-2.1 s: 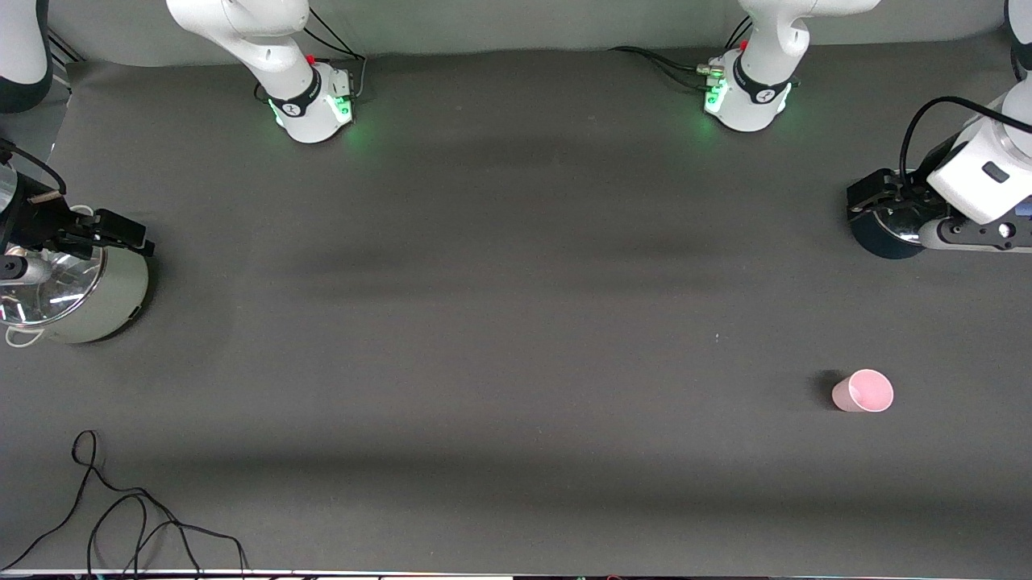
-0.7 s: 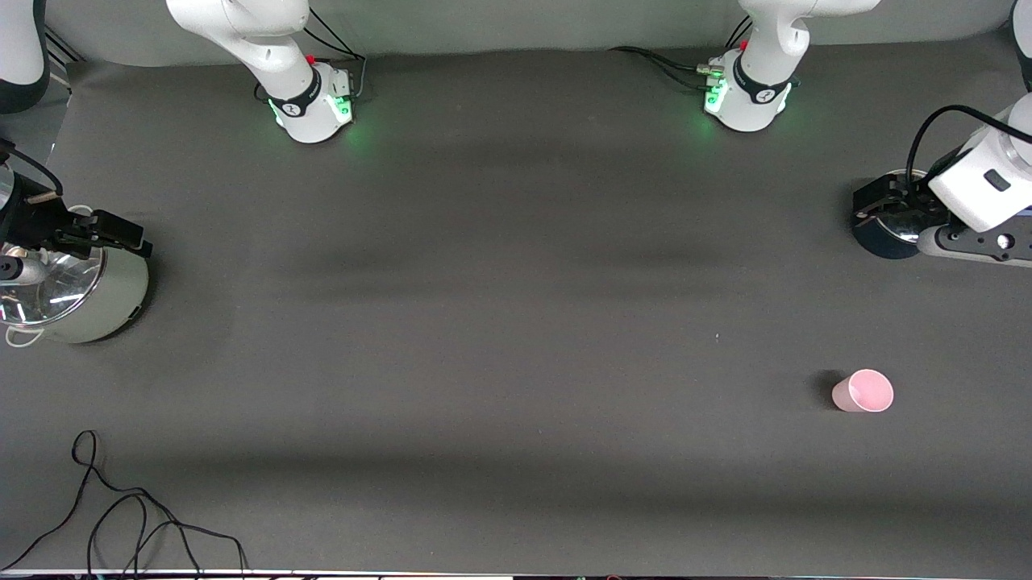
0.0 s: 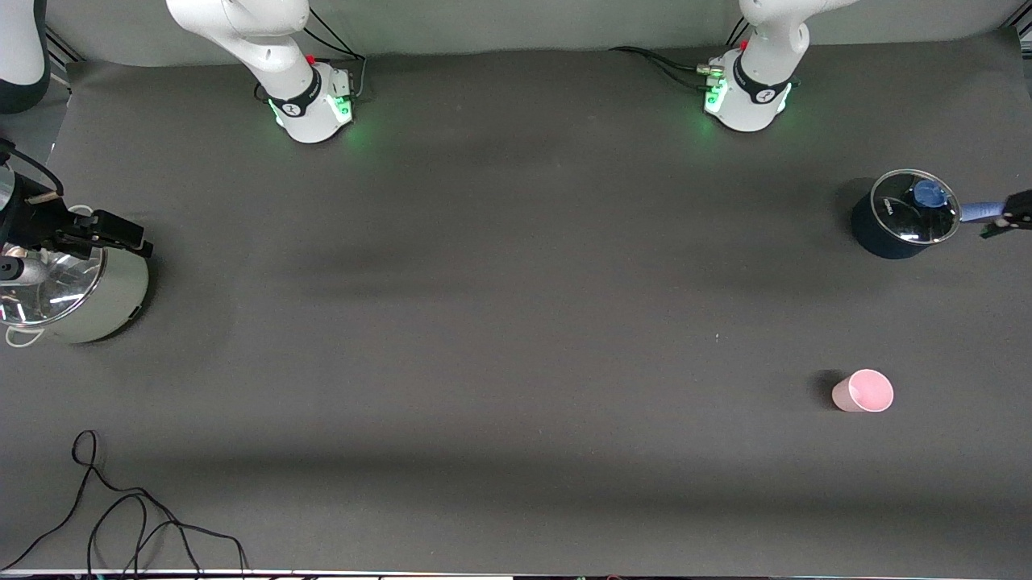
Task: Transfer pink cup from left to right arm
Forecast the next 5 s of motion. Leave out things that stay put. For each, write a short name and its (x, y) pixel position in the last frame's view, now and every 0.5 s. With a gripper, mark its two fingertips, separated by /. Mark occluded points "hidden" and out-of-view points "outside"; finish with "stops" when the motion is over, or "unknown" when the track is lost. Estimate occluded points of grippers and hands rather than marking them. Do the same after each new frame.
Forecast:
robot's left gripper: (983, 233)/outside (1012, 258)/outside (962, 298)/(983, 345) (929, 334)/(955, 378) (905, 346)/(932, 387) (889, 349)/(915, 390) (877, 356)/(903, 398) (857, 364)/(881, 406) (843, 373)/(867, 414) (841, 377)/(865, 417) (841, 386)/(858, 414)

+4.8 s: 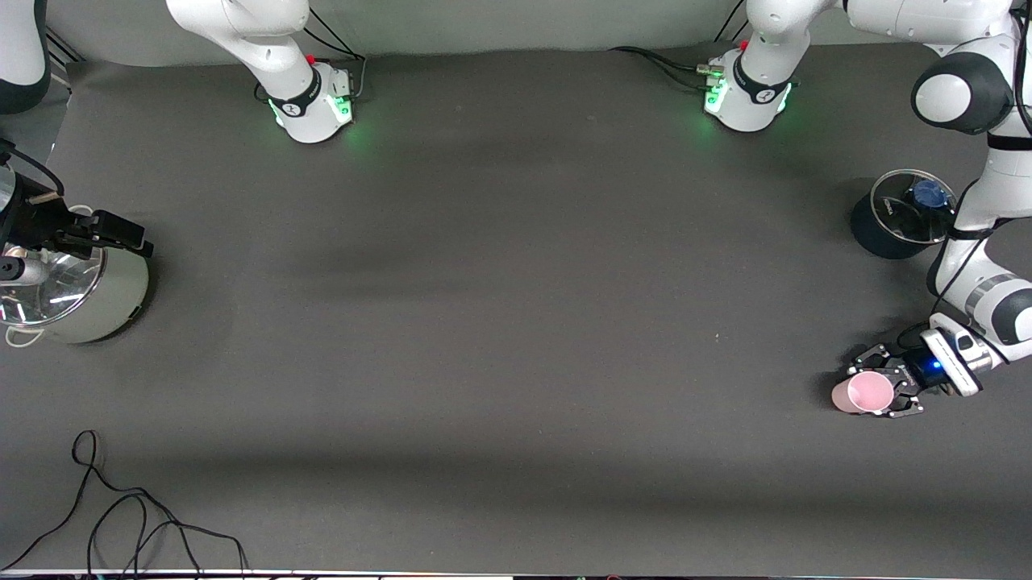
pink cup: (863, 393) (873, 397) (918, 401) (909, 406) (817, 414) (677, 366) (553, 292) (504, 257) (493, 248) stops
robot's left gripper: (841, 385)/(858, 413) (846, 388)/(863, 417) (890, 391)/(909, 423) (894, 393)/(912, 431) (791, 404)/(814, 441) (646, 358)/(672, 393) (531, 281)/(554, 315) (494, 249)/(514, 282) (487, 244)/(508, 278) stops
robot's right gripper: (93, 254)/(149, 252) (93, 253)/(149, 252) (93, 253)/(149, 252) (93, 253)/(149, 251) (93, 253)/(149, 251) (92, 253)/(149, 251) (91, 253)/(148, 252) (92, 253)/(148, 251) (145, 247)/(196, 248) (269, 205)/(326, 205) (364, 224)/(420, 230)

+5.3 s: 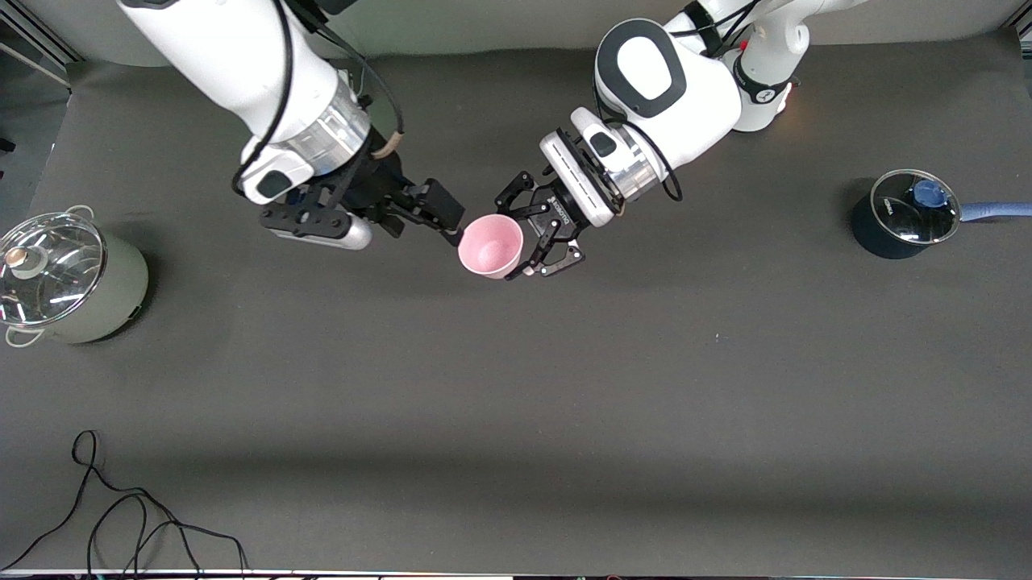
pink cup: (490, 246) (493, 248) (497, 250) (490, 247) (475, 249) (397, 254) (242, 277) (178, 315) (197, 323) (216, 332) (232, 339)
robot's left gripper: (481, 241)/(504, 276) (483, 243)/(507, 278) (486, 244)/(510, 279) (483, 241)/(507, 275) (483, 236)/(512, 279) (489, 236)/(525, 287) (581, 310)/(632, 355) (758, 391)/(821, 420) (896, 421)/(962, 438) (921, 423)/(982, 436) (934, 429)/(974, 435)
robot's right gripper: (401, 232)/(456, 240) (424, 236)/(479, 243) (443, 244)/(497, 252) (467, 257)/(482, 258) (468, 260)/(473, 260) (396, 254)/(401, 253) (217, 281)/(222, 280) (170, 321)/(174, 320) (203, 341)/(207, 341) (212, 342)/(216, 341) (201, 343)/(222, 339)

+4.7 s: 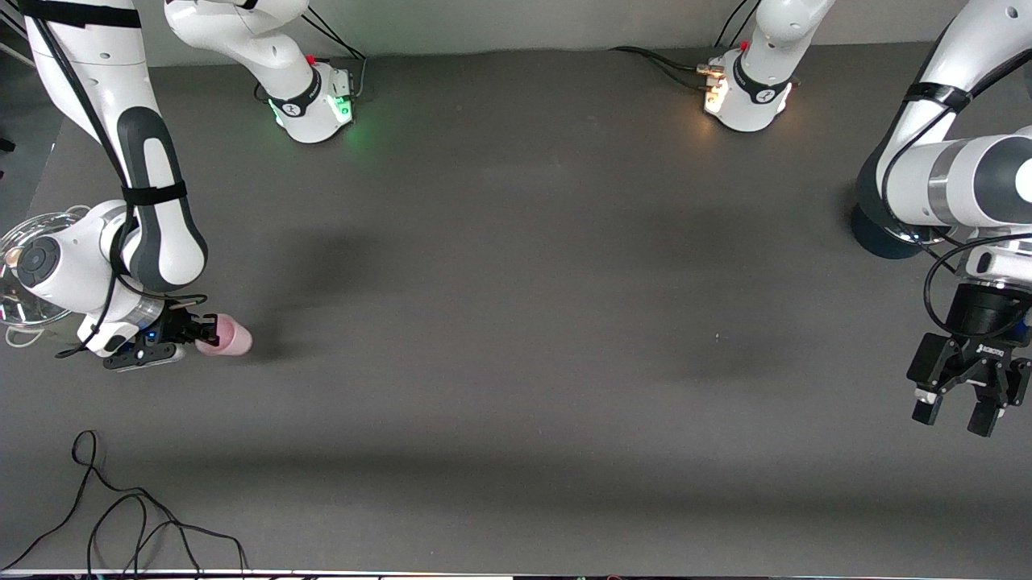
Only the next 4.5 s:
robot's left gripper: (927, 426)/(980, 437) (937, 432)/(962, 435) (959, 438)/(952, 436) (1000, 418)/(966, 420) (1001, 413)/(968, 414) (1001, 412)/(968, 414) (995, 403)/(966, 404) (983, 396)/(961, 400) (983, 396)/(961, 400) (933, 359)/(935, 373)
robot's right gripper: (210, 342)/(215, 341) (195, 344)/(225, 338) (150, 328)/(190, 316) (72, 289)/(119, 277) (55, 249)/(110, 257) (66, 249)/(120, 261) (78, 250)/(139, 257) (69, 238)/(131, 243) (62, 243)/(125, 242) (69, 252)/(131, 249)

